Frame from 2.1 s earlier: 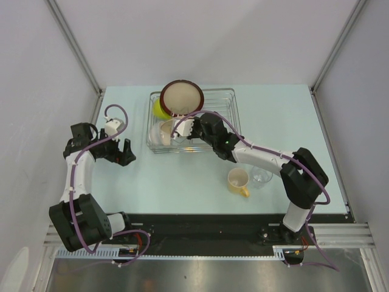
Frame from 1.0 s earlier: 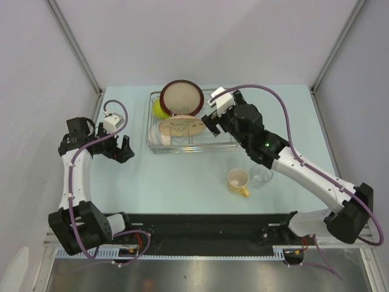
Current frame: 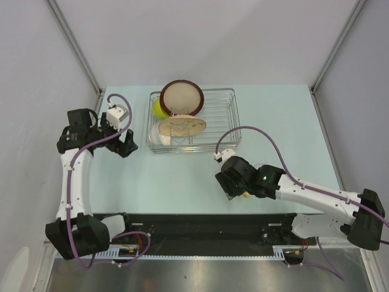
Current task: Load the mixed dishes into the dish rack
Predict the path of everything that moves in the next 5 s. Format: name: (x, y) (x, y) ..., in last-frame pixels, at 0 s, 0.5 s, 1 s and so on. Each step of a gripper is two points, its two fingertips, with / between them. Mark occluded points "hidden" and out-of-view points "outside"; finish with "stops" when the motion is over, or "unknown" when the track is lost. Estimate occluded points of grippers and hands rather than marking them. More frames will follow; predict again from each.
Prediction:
yellow mug: (238, 182) (238, 185) (236, 186) (208, 151) (196, 144) (186, 140) (181, 139) (181, 139) (187, 125) (199, 105) (208, 87)
robot's left gripper: (122, 135)/(138, 147) (122, 136)/(138, 148) (123, 135)/(139, 147) (149, 130)/(156, 140) (175, 143)/(172, 147) (182, 143)/(178, 148) (184, 142)/(180, 146) (183, 141)/(181, 145) (177, 123)/(183, 130) (194, 101)/(205, 110) (199, 85)/(210, 97)
robot's right gripper: (226, 191)/(237, 183) (227, 186)/(231, 183) (230, 182)/(230, 182) (216, 152)/(216, 152) (204, 138)/(204, 138) (199, 136)/(199, 136) (191, 136)/(191, 136) (189, 136)/(189, 135) (216, 127)/(218, 125) (225, 136)/(239, 131) (204, 155)/(221, 142)

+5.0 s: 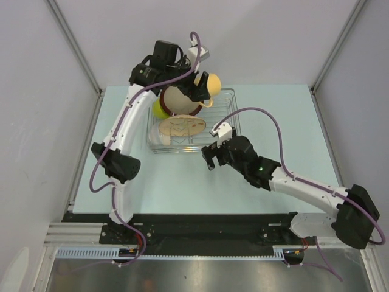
yellow mug: (208, 86) (208, 96) (206, 100) (206, 101) (209, 104) (223, 115) (227, 130) (223, 134) stops
wire dish rack: (193, 120) (193, 120) (193, 120) (194, 124) (196, 132) (196, 137) stops
beige patterned plate: (182, 126) (182, 126) (182, 126) (182, 129) (182, 137) (182, 141) stops
red-rimmed plate: (182, 99) (182, 99) (182, 99) (184, 101) (190, 108) (191, 111) stops
lime green bowl: (162, 109) (162, 109) (162, 109) (164, 111) (169, 115) stops
white bowl: (160, 134) (160, 134) (160, 134) (160, 136) (160, 141) stops
robot's left gripper: (199, 85)/(210, 97) (199, 101)/(210, 112) (194, 99)/(206, 111) (192, 98)/(204, 110) (194, 98)/(205, 111) (212, 109)/(220, 124) (221, 124)/(225, 140) (222, 130)/(222, 147) (222, 125)/(222, 144) (224, 117)/(225, 137) (219, 100)/(223, 122)
robot's right gripper: (204, 154)/(221, 142) (195, 142)/(212, 130) (192, 148)/(209, 137) (190, 152)/(205, 143) (191, 172)/(204, 161) (206, 155)/(224, 144) (241, 134)/(262, 129) (249, 135)/(270, 133) (246, 138)/(266, 136) (240, 143)/(260, 140) (240, 158)/(262, 159)

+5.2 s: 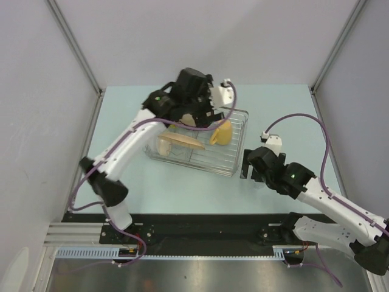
clear drinking glass: (261, 176) (261, 176) hidden hidden (258, 173) (231, 150) (212, 137) (208, 134) (209, 141) (208, 142) (201, 138)
robot's left gripper: (202, 92)/(210, 116) (160, 98)/(176, 120) (160, 104)/(175, 125) (159, 105)/(174, 126) (164, 108)/(179, 128) (189, 117)/(197, 134) (199, 139)/(198, 141) (197, 137)/(196, 139) (196, 137)/(194, 141) (193, 132)/(192, 136) (197, 137)/(196, 142)
robot's right gripper: (244, 169)/(267, 171) (248, 177)/(267, 179) (244, 176)/(261, 176) (251, 180)/(254, 180) (255, 175)/(255, 175) (232, 149)/(232, 149) (217, 137)/(217, 137) (212, 133)/(212, 133) (215, 139)/(216, 139) (215, 141)/(215, 141) (208, 137)/(208, 137)

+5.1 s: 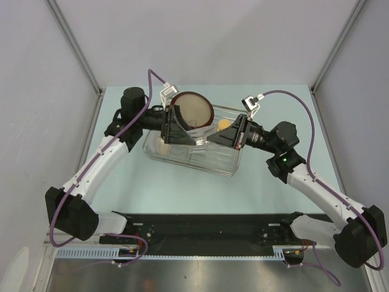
clear drinking glass: (200, 137) (198, 136) (199, 131) (204, 118) (216, 128) (220, 143) (219, 151) (217, 154) stops
robot's left gripper: (198, 137)/(196, 142) (199, 139)/(198, 144) (198, 137)/(198, 142) (195, 115)/(201, 122) (214, 125)/(221, 137) (211, 138)/(216, 151) (211, 150)/(214, 163) (213, 149)/(216, 163) (214, 147)/(217, 166) (213, 124)/(219, 146) (149, 117)/(166, 135)
robot's right gripper: (207, 137)/(207, 137) (204, 135)/(204, 135) (205, 136)/(205, 136) (222, 136)/(229, 138) (260, 132)/(269, 136) (263, 136)/(273, 142) (263, 138)/(273, 145) (262, 139)/(273, 146) (261, 140)/(271, 147) (259, 142)/(271, 149) (228, 157)/(248, 158)

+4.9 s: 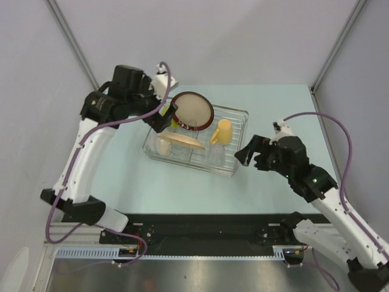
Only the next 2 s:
yellow mug: (222, 132) (222, 132) (222, 131) (221, 124) (221, 120)
clear drinking glass: (216, 155) (216, 155) (216, 153) (217, 146) (218, 142)
wire dish rack: (196, 137) (196, 137) (196, 136) (198, 130) (198, 127)
beige patterned plate: (182, 141) (182, 141) (182, 140) (185, 135) (187, 133)
red-rimmed plate: (191, 111) (191, 111) (191, 110) (189, 106) (188, 104)
robot's left gripper: (156, 105)/(173, 123) (134, 137)/(152, 148) (132, 133)/(150, 143) stops
robot's right gripper: (237, 154)/(255, 157) (219, 170)/(239, 169) (208, 173)/(226, 172) (215, 158)/(233, 158) (226, 154)/(245, 152)

